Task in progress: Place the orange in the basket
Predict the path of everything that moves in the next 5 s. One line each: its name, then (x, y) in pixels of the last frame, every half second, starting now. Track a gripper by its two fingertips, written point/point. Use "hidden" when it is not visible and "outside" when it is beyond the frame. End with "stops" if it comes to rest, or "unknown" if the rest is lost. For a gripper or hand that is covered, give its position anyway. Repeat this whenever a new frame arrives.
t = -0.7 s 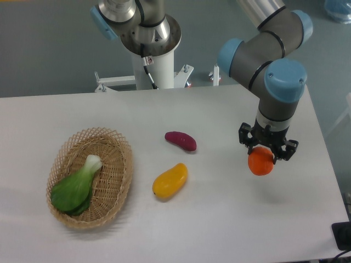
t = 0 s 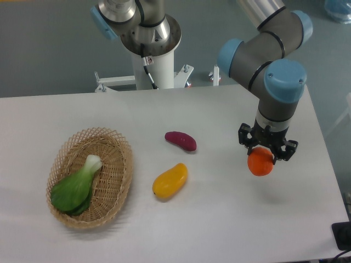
orange: (261, 162) (239, 169) (202, 177) (148, 186) (108, 194) (97, 203) (100, 205) stops
gripper: (273, 161)/(251, 152) (266, 162)/(244, 154) (223, 175)/(201, 167) (157, 185)/(137, 176) (113, 194)/(97, 181) (101, 202)/(85, 187) (101, 204)/(81, 185) (132, 199)/(107, 183) (199, 191)/(167, 181) (269, 165)/(237, 154) (280, 152)/(251, 138)

